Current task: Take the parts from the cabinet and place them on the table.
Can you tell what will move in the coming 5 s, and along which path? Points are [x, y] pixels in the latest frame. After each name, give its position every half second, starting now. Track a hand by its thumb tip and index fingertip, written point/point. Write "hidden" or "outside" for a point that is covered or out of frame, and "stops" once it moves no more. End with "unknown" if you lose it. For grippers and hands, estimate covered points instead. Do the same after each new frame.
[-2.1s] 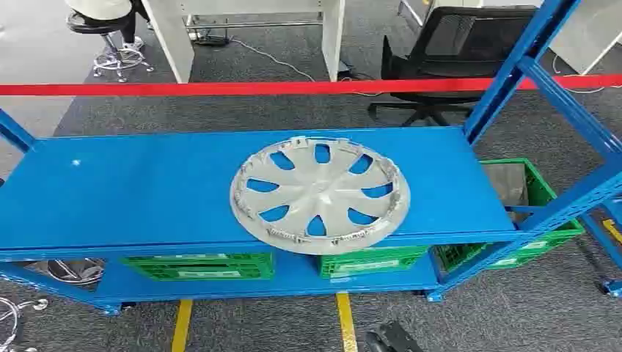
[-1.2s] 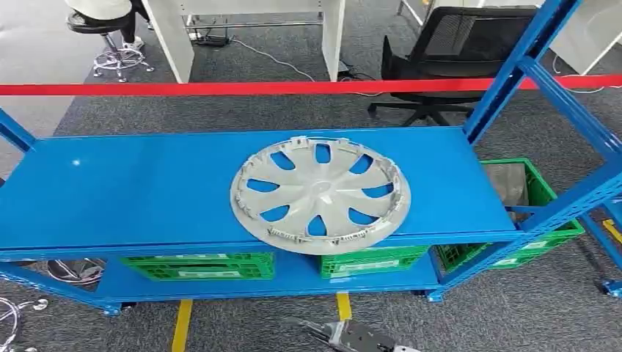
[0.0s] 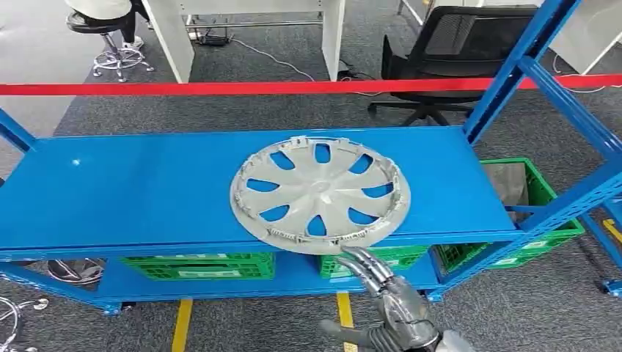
right five-fingered robot hand: [322, 326]/[337, 260] [326, 308]/[328, 259] [314, 305]/[301, 257] [323, 305]/[304, 259] [326, 299]/[305, 254] [323, 295]/[306, 250] [323, 293]/[300, 246] [328, 287]/[300, 238] [330, 281]/[307, 234] [332, 276]/[312, 230] [335, 272]/[316, 227]

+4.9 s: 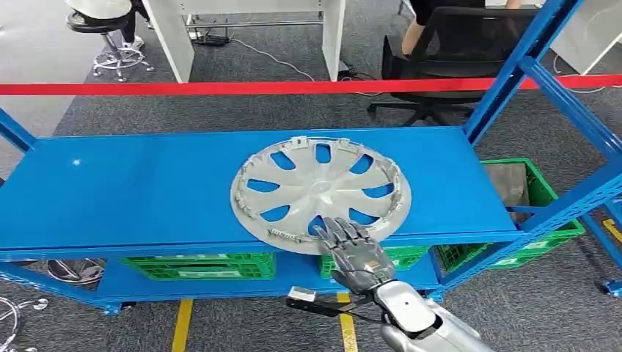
silver plastic hubcap: [320, 194] [320, 194] [320, 194] [327, 194] [336, 175] [328, 145] [320, 135] [313, 125] [315, 119] [319, 114] [337, 109]
right five-fingered robot hand: [333, 273]/[315, 228] [340, 269]/[321, 225] [345, 262]/[328, 218] [346, 253]/[333, 231] [351, 241]/[337, 225] [358, 229]/[342, 215] [359, 230]/[341, 215] [359, 231]/[339, 216] [361, 229]/[341, 213] [363, 227]/[343, 209] [374, 226]/[354, 208]

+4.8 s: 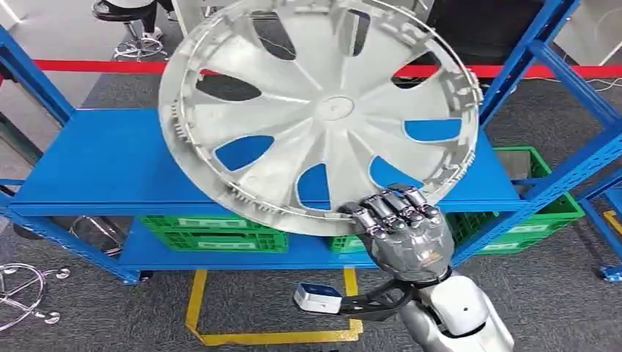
silver plastic hubcap: [322, 111] [360, 107] [398, 103] [456, 97] [512, 91] [593, 90] [614, 89] [618, 89] stops
right five-fingered robot hand: [364, 226]/[344, 207] [389, 226]/[369, 208] [413, 227]/[394, 209] [446, 226]/[430, 208] [486, 230]/[476, 210] [522, 224]/[525, 208] [536, 222]/[545, 207] [545, 222]/[556, 206] [554, 221]/[568, 205] [561, 220]/[581, 205] [563, 221]/[584, 205]

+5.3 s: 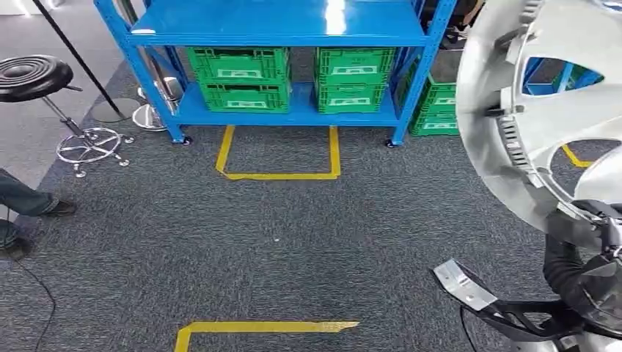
right five-fingered robot hand: [559, 222]/[575, 205] [560, 221]/[578, 203] [552, 222]/[565, 203] [555, 221]/[573, 203] [557, 219]/[580, 201] [552, 219]/[573, 201] [547, 220]/[563, 203] [549, 224]/[565, 206] [548, 226]/[559, 208] [545, 222]/[557, 204] [538, 220]/[549, 202]

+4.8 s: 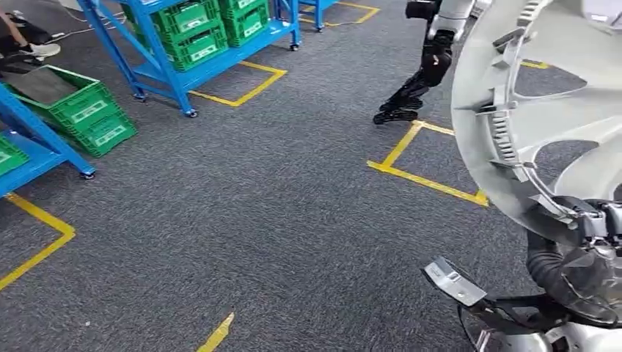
silver plastic hubcap: [621, 89] [621, 89] [621, 91] [618, 95] [619, 95] [613, 99] [616, 99] stops
right five-fingered robot hand: [539, 220]/[552, 202] [536, 220]/[544, 202] [535, 222]/[543, 204] [534, 227]/[539, 208] [537, 226]/[544, 208] [534, 229]/[538, 211] stops

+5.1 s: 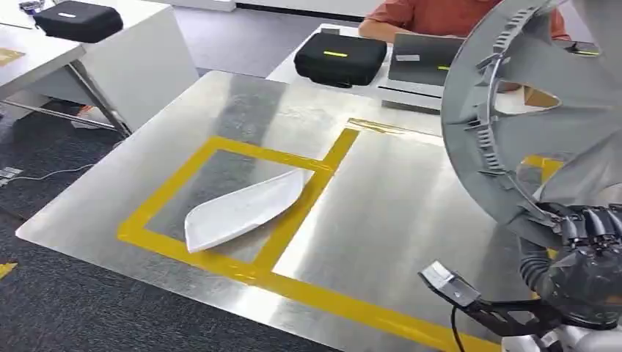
silver plastic hubcap: [621, 99] [621, 101] [621, 101] [553, 137] [484, 172] [438, 200] [424, 218] [406, 235] [402, 237] [379, 236] [347, 253]
right five-fingered robot hand: [532, 228]/[537, 207] [528, 229]/[533, 209] [533, 229]/[540, 208] [499, 243]/[501, 222] [466, 257]/[461, 237] [443, 270]/[433, 250] [435, 283]/[424, 262] [429, 299]/[417, 278] [433, 306]/[412, 284] [415, 317]/[398, 284] [381, 332]/[383, 264]

